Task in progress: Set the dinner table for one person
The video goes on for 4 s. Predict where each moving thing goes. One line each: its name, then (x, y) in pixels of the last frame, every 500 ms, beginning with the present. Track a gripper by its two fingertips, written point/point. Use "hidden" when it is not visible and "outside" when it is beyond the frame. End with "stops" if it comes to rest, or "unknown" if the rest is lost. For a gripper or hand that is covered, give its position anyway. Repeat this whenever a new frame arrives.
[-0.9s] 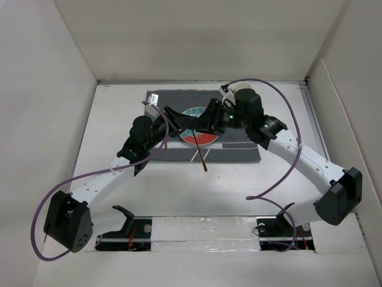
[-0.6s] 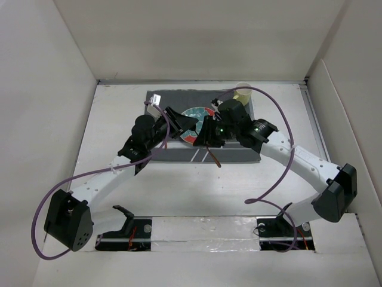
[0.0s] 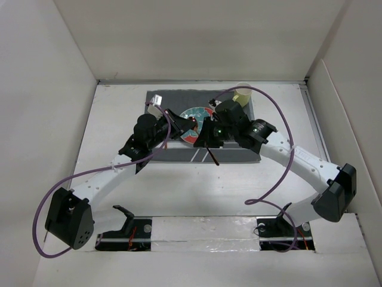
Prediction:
copper spoon: (204, 142) (204, 142) (205, 140) (222, 126) (226, 123) (228, 122) (230, 127) stops
robot's left gripper: (193, 122)/(195, 121) (193, 122)/(195, 122) (193, 122)/(196, 121) (174, 115)/(188, 113) (164, 133)/(178, 131) (162, 138)/(176, 136) (163, 138)/(177, 136) (161, 137)/(176, 134) (147, 102)/(166, 98)
robot's right gripper: (195, 144)/(195, 144) (199, 143)/(202, 143) (201, 140)/(201, 140) (220, 127)/(220, 127) (228, 128)/(228, 128) (229, 124)/(229, 124) (230, 126)/(231, 126) (231, 121)/(238, 123) (249, 89)/(268, 94)

